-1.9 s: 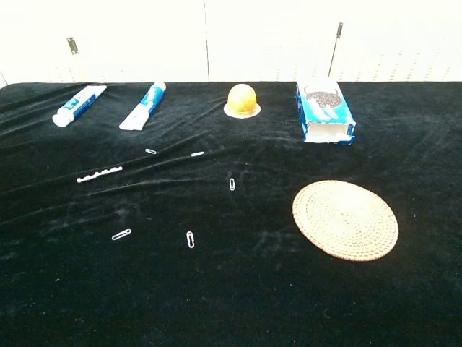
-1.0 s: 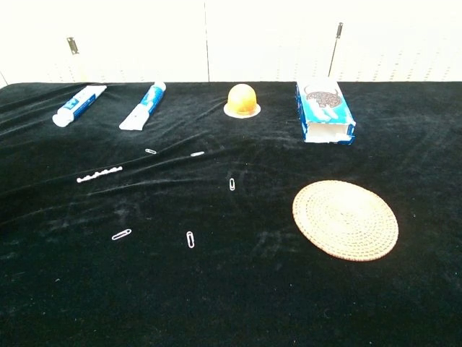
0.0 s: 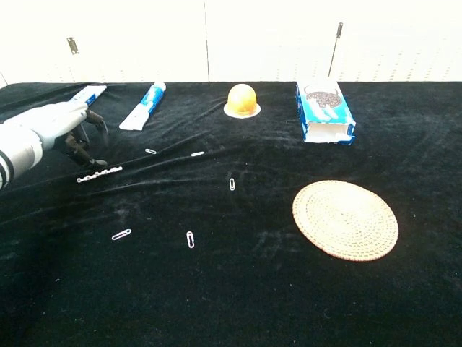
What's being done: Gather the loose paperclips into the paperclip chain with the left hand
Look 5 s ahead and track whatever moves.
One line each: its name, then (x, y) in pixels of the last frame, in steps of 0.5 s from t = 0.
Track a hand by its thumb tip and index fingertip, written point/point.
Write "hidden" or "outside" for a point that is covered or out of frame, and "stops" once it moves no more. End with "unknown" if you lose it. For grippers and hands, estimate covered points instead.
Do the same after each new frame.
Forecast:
silver beaded magnetic chain: (100, 174) (100, 174) (100, 174) (100, 174) (99, 175) (98, 176) (94, 177) (79, 167) (63, 155) (89, 157) (139, 187)
left robot hand: (106, 163)/(107, 133) (122, 171)/(123, 152) (127, 176)/(127, 164) (122, 174)/(122, 166) (118, 173)/(118, 167) (117, 175)/(115, 168) (113, 175)/(111, 168) (98, 164)/(95, 156) (80, 149)/(78, 141) (104, 146)/(102, 139) (153, 178)/(152, 170)

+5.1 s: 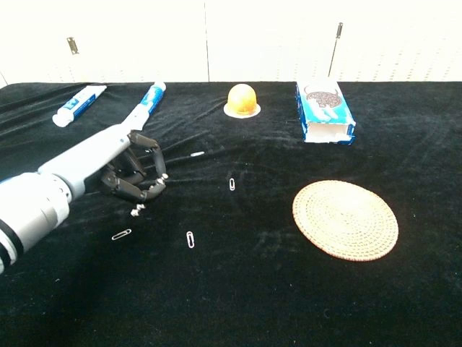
silver beaded magnetic chain: (150, 194) (145, 206) (147, 206) (166, 197) (196, 209) (199, 206) (207, 173) (225, 159) (249, 167) (255, 168) (250, 164)
silver paperclip: (121, 234) (123, 230) (132, 221) (149, 213) (178, 225) (181, 222) (191, 188) (209, 174) (233, 181) (238, 181) (234, 177)
silver paperclip: (191, 239) (191, 239) (191, 239) (191, 239) (189, 239) (187, 232) (197, 199) (215, 183) (238, 190) (243, 190) (239, 185)
left robot hand: (163, 186)/(162, 178) (159, 197)/(157, 189) (161, 197)/(160, 189) (179, 188)/(178, 180) (209, 202)/(208, 194) (213, 199)/(212, 191) (220, 165)/(218, 157) (237, 150)/(236, 143) (262, 158)/(261, 152) (267, 159)/(266, 153) (262, 156)/(261, 149)

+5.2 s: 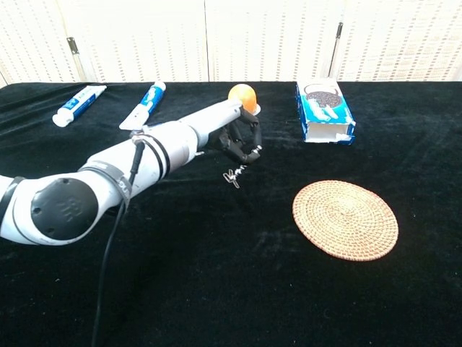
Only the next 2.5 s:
silver beaded magnetic chain: (246, 163) (209, 152) (132, 158) (126, 165) (136, 194) (137, 195)
silver paperclip: (231, 174) (193, 164) (118, 171) (111, 178) (112, 193) (113, 197)
silver paperclip: (235, 183) (199, 173) (123, 180) (115, 186) (113, 196) (113, 199)
silver paperclip: (227, 178) (191, 168) (114, 173) (108, 180) (112, 191) (113, 193)
left robot hand: (258, 154)/(258, 147) (222, 144)/(221, 137) (144, 150)/(144, 142) (137, 158)/(138, 150) (112, 169)/(130, 97) outside

